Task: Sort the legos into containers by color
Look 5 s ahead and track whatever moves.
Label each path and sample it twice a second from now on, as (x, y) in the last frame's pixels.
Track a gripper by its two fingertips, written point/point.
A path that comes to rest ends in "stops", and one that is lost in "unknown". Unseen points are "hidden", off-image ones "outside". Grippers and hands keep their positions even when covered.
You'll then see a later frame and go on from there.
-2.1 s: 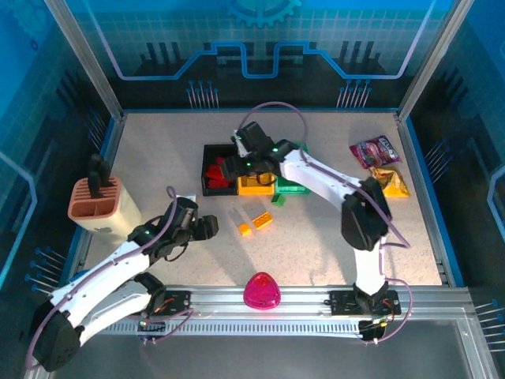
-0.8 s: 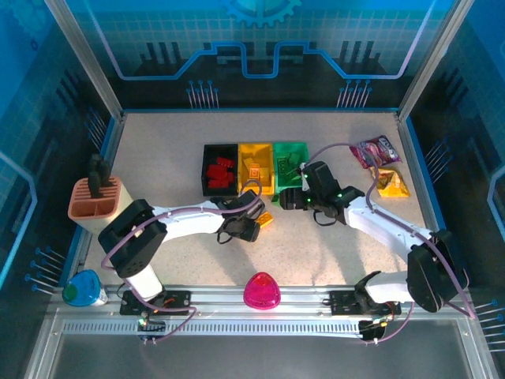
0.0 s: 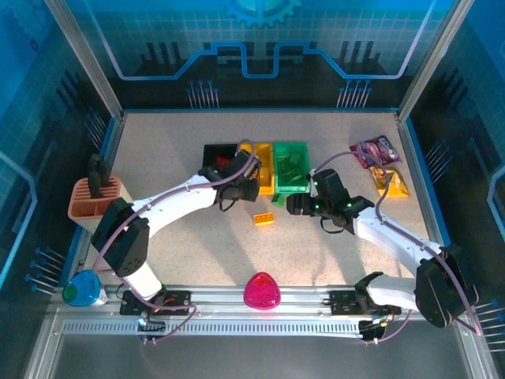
long yellow lego brick: (264, 219) (264, 219) (264, 219) (264, 219) (264, 219) hidden hidden hidden (260, 162) stops
robot's left gripper: (245, 188)/(253, 190) (245, 160)/(253, 161) (232, 152)/(253, 154) (211, 182)/(232, 183) (198, 198)/(219, 198) (197, 200)/(218, 200) (197, 201)/(217, 201) (194, 220)/(213, 218) (192, 228)/(210, 226) stops
robot's right gripper: (291, 202)/(311, 202) (294, 207)/(314, 207) (288, 211)/(310, 209) (259, 220)/(283, 212) (250, 222)/(276, 215) (254, 224)/(273, 218) (257, 219)/(273, 213) (250, 159)/(267, 155) (241, 149)/(267, 142) (260, 170)/(284, 163) (274, 197)/(294, 193)

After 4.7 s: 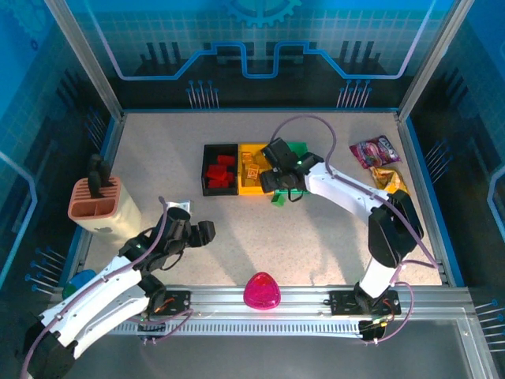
green lego brick: (278, 200) (278, 200) hidden hidden hidden hidden (287, 167) hidden (287, 167) stops
robot's left gripper: (193, 228)/(211, 227) (194, 229)/(212, 227) (194, 229)/(212, 227) (195, 229)/(213, 227) (196, 229)/(214, 227) (195, 227)/(213, 226) (194, 227)/(213, 225) (201, 218)/(220, 216) (201, 190)/(221, 186) (172, 175)/(203, 176) (154, 202)/(185, 201)
robot's right gripper: (268, 183)/(289, 177) (271, 198)/(291, 195) (272, 205)/(288, 202) (274, 203)/(285, 202) (278, 197)/(288, 195) (287, 155)/(298, 154) (277, 155)/(303, 154) (287, 172)/(314, 171) (306, 187)/(333, 185) (324, 192)/(353, 188) (330, 201)/(360, 197)

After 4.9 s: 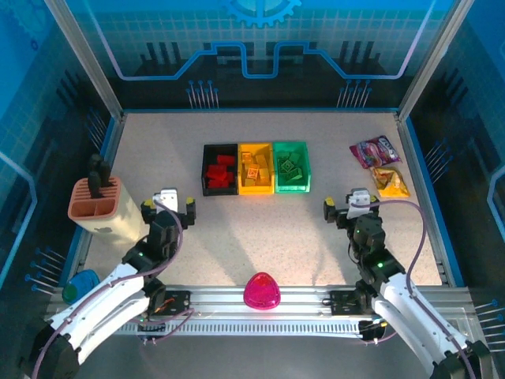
robot's left gripper: (154, 199)/(186, 198) (151, 204)/(182, 201) (144, 201)/(174, 196) (144, 196)/(173, 190) (161, 182)/(189, 180) (165, 176)/(192, 177) (162, 174)/(188, 173) stops
robot's right gripper: (332, 198)/(362, 195) (333, 200)/(363, 198) (334, 195)/(364, 194) (325, 186)/(353, 182) (329, 170)/(357, 168) (332, 174)/(359, 173) (326, 176)/(353, 173) stops

